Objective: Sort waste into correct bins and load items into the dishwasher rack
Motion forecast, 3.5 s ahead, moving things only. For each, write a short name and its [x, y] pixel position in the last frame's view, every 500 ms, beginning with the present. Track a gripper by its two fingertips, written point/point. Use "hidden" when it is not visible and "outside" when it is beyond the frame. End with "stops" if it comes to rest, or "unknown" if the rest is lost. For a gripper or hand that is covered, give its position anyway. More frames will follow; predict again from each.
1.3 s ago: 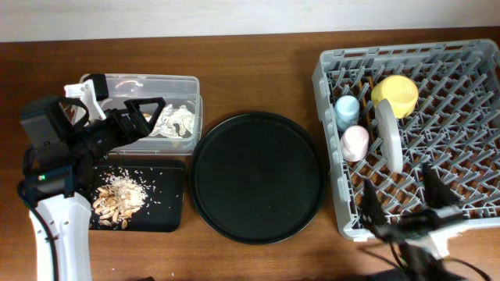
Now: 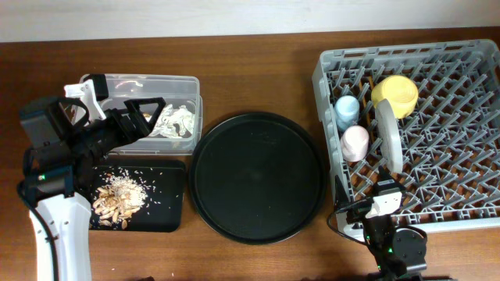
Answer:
robot's left gripper: [140, 110]/[163, 101] [136, 123]/[169, 115] [124, 184]/[165, 180] [123, 172]/[162, 169] [132, 180]/[173, 178] [126, 180]/[168, 178] stops

